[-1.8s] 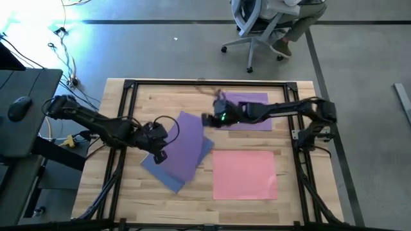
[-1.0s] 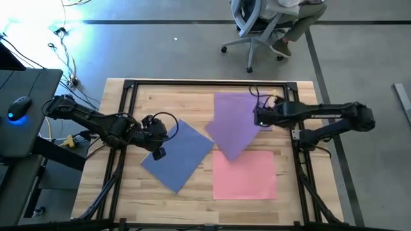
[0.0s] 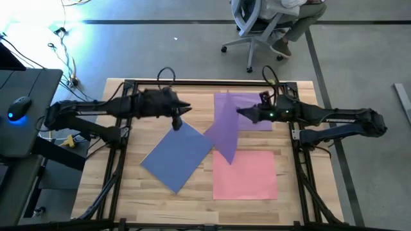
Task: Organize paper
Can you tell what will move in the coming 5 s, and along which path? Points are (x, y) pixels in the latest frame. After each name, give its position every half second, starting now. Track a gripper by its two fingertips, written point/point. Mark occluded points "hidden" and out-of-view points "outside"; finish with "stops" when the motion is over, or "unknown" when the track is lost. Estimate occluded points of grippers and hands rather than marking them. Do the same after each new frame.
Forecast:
purple paper sheet: (224, 128) (225, 133) (225, 136) (222, 135) (220, 134) (218, 132) (219, 130) (219, 129) (221, 129) (229, 123) (240, 111)
robot's left gripper: (191, 106)/(192, 108) (209, 108)/(208, 117) (216, 122)/(213, 134) (219, 125)/(216, 137) (216, 134)/(214, 139) (208, 130)/(208, 130) (208, 127)/(208, 127) (207, 127)/(207, 127) (207, 127)/(207, 127) (210, 107)/(210, 107) (215, 96)/(215, 96)
robot's right gripper: (237, 111)/(237, 111) (232, 128)/(232, 128) (225, 140)/(225, 140) (218, 142)/(218, 142) (212, 139)/(212, 139) (212, 131)/(213, 131) (242, 134)/(246, 130) (243, 146)/(249, 144) (238, 144)/(241, 143) (254, 130)/(254, 130) (268, 97)/(268, 97)

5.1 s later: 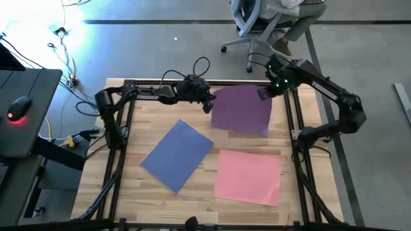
purple paper sheet: (242, 110) (241, 107) (243, 121) (244, 126) (243, 130) (242, 131) (244, 129) stops
purple paper sheet: (240, 113) (241, 119) hidden hidden hidden (244, 129) hidden (244, 130) stops
robot's left gripper: (216, 97)/(216, 97) (220, 92)/(220, 92) (217, 101)/(217, 101) (218, 106)/(218, 106) (216, 109)/(216, 109) (210, 112)/(210, 112) (210, 115)/(210, 115) (211, 119)/(211, 119) (215, 118)/(215, 118) (215, 127)/(215, 127) (211, 137)/(211, 137)
robot's right gripper: (268, 96)/(268, 96) (269, 98)/(269, 98) (272, 103)/(272, 103) (270, 108)/(270, 108) (272, 119)/(272, 119) (267, 119)/(267, 119) (271, 117)/(271, 117) (271, 115)/(271, 115) (268, 118)/(273, 115) (269, 116)/(275, 112) (277, 111)/(277, 111)

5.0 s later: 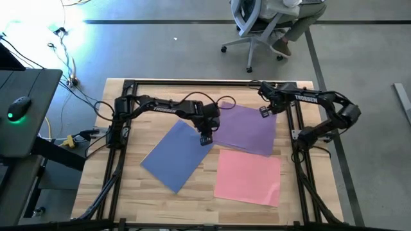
purple paper sheet: (245, 128) (245, 128) (244, 129) (241, 132) (241, 132) (241, 132) (243, 121) (244, 116) stops
purple paper sheet: (244, 130) (244, 130) (244, 130) (241, 133) (241, 133) (241, 133) (243, 122) (244, 117) stops
robot's left gripper: (211, 137)/(211, 137) (212, 138)/(212, 138) (212, 136)/(212, 136) (212, 135)/(212, 135) (212, 134)/(212, 134) (211, 124)/(211, 124) (203, 121)/(203, 121) (196, 118)/(196, 118) (184, 105)/(184, 105) (166, 112)/(166, 112) (166, 116)/(166, 116)
robot's right gripper: (277, 111)/(277, 111) (276, 115)/(276, 115) (272, 117)/(272, 117) (269, 119)/(269, 119) (251, 126)/(251, 126) (242, 148)/(242, 148) (250, 135)/(250, 135) (250, 132)/(250, 132) (244, 133)/(244, 133) (246, 180)/(246, 180) (251, 180)/(251, 180)

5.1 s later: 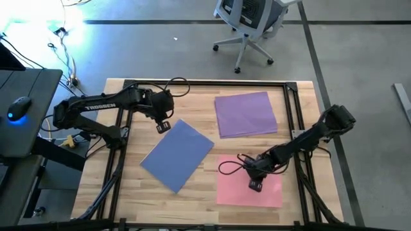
robot's left gripper: (166, 116)/(166, 116) (166, 116)/(166, 116) (166, 116)/(166, 116) (169, 115)/(169, 115) (170, 114)/(170, 114) (170, 114)/(170, 114) (169, 113)/(169, 113) (154, 136)/(154, 136) (170, 150)/(170, 150) (161, 162)/(161, 162) (154, 159)/(154, 159)
robot's right gripper: (253, 179)/(253, 179) (253, 179)/(253, 179) (249, 180)/(249, 180) (241, 139)/(241, 139) (240, 123)/(240, 123) (239, 122)/(239, 122) (237, 116)/(237, 116) (220, 124)/(221, 123) (208, 141)/(213, 138) (205, 149)/(209, 147) (199, 171)/(203, 169)

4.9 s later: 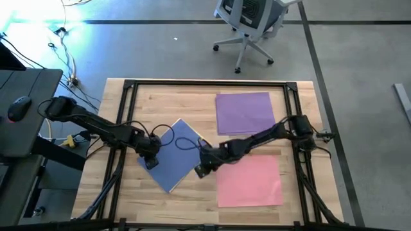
blue paper sheet: (174, 155) (169, 160) (169, 160) (169, 160) (169, 160) (171, 159) (171, 159) (167, 161) (165, 162) (168, 164) (174, 168)
yellow paper sheet: (175, 155) (170, 160) (170, 160) (170, 160) (170, 160) (171, 160) (171, 160) (167, 161) (165, 162) (166, 163) (172, 166)
pink paper sheet: hidden hidden hidden hidden hidden hidden (172, 160) (172, 160) (173, 161) (175, 162) (182, 165)
robot's left gripper: (154, 159)/(154, 159) (149, 163)/(149, 163) (150, 161)/(150, 161) (151, 161)/(151, 161) (151, 161)/(151, 161) (152, 161)/(152, 161) (153, 161)/(153, 161) (154, 160)/(154, 160) (154, 160)/(154, 160) (165, 161)/(165, 161) (171, 163)/(171, 163)
robot's right gripper: (200, 171)/(203, 169) (199, 151)/(203, 150) (201, 156)/(204, 155) (193, 160)/(197, 158) (194, 157)/(202, 154) (190, 152)/(199, 149) (195, 151)/(203, 148) (192, 154)/(199, 151) (188, 155)/(195, 152) (194, 155)/(199, 153) (196, 160)/(203, 156)

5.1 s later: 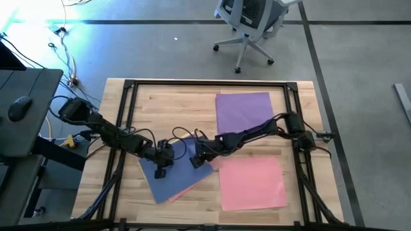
blue paper sheet: (175, 169) (176, 170) (176, 166) (175, 135) (175, 95) (176, 102) (176, 110) (177, 113) (179, 115) stops
robot's left gripper: (171, 163)/(171, 163) (171, 163)/(171, 163) (171, 157)/(171, 157) (164, 131)/(164, 131) (147, 106)/(147, 106) (148, 100)/(148, 100) (163, 111)/(163, 111) (168, 121)/(168, 121) (166, 127)/(166, 127) stops
robot's right gripper: (194, 162)/(199, 159) (194, 163)/(196, 162) (196, 162)/(196, 162) (194, 135)/(194, 135) (197, 101)/(197, 101) (195, 105)/(195, 105) (194, 111)/(194, 111) (195, 112)/(195, 112) (193, 114)/(197, 114) (195, 114)/(199, 113) (200, 122)/(200, 122)

